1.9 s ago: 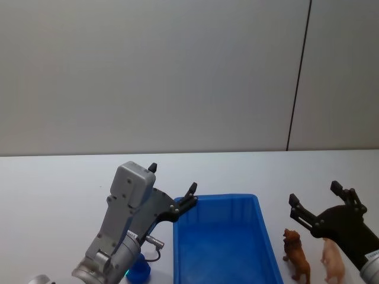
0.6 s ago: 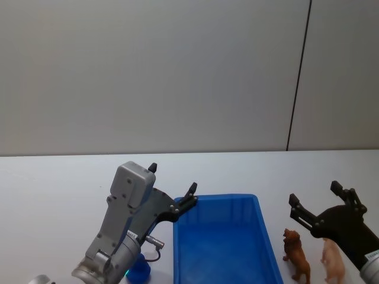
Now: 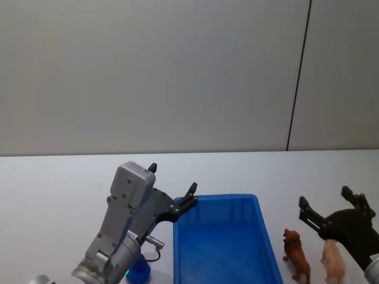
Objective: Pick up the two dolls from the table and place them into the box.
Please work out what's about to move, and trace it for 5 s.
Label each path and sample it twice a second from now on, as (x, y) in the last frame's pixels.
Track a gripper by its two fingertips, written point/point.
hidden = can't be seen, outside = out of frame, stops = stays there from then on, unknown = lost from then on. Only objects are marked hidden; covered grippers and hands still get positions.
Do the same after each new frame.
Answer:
pink toy pig: (333, 260) (333, 260) (333, 260) (333, 260) (333, 260) (331, 256) (325, 234) (302, 216) (261, 238) (241, 266) (240, 269)
robot's right gripper: (303, 202)/(343, 192) (316, 222)/(358, 214) (322, 239)/(363, 232) (316, 248)/(355, 240) (313, 259)/(346, 251) (324, 260)/(339, 257) (322, 239)/(336, 235) (297, 218)/(310, 213) (255, 216)/(268, 208) (211, 231)/(236, 211) (217, 233)/(248, 210)

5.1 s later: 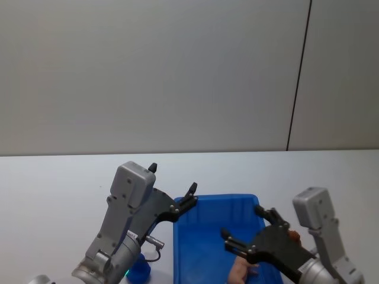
brown toy lion: (296, 256) (296, 256) (296, 256) (296, 256) (296, 256) (294, 252) (292, 234) (277, 211) (248, 230) (219, 249) (207, 256)
robot's right gripper: (223, 232)/(255, 210) (260, 231)/(295, 213) (282, 241)/(319, 226) (288, 256)/(324, 242) (284, 266)/(313, 255) (288, 266)/(300, 261) (291, 247)/(302, 242) (273, 217)/(284, 212) (246, 214)/(265, 205) (243, 216)/(276, 201) (265, 214)/(300, 203)

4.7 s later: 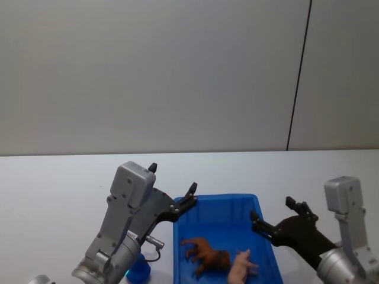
blue toy figure: (138, 269) (138, 269) (138, 269) (138, 269) (138, 269) (138, 269) (138, 269) (139, 268) (145, 256) (157, 232) (174, 211)
robot's left gripper: (154, 165)/(192, 184) (153, 165)/(192, 184) (145, 174)/(183, 191) (131, 192)/(169, 206) (123, 213)/(160, 227) (121, 233)/(157, 246) (127, 244)/(157, 257) (135, 252)/(149, 258) (137, 242)/(145, 245) (147, 213)/(152, 216) (174, 196)/(178, 199)
robot's right gripper: (253, 214)/(287, 201) (270, 214)/(306, 203) (275, 214)/(312, 204) stops

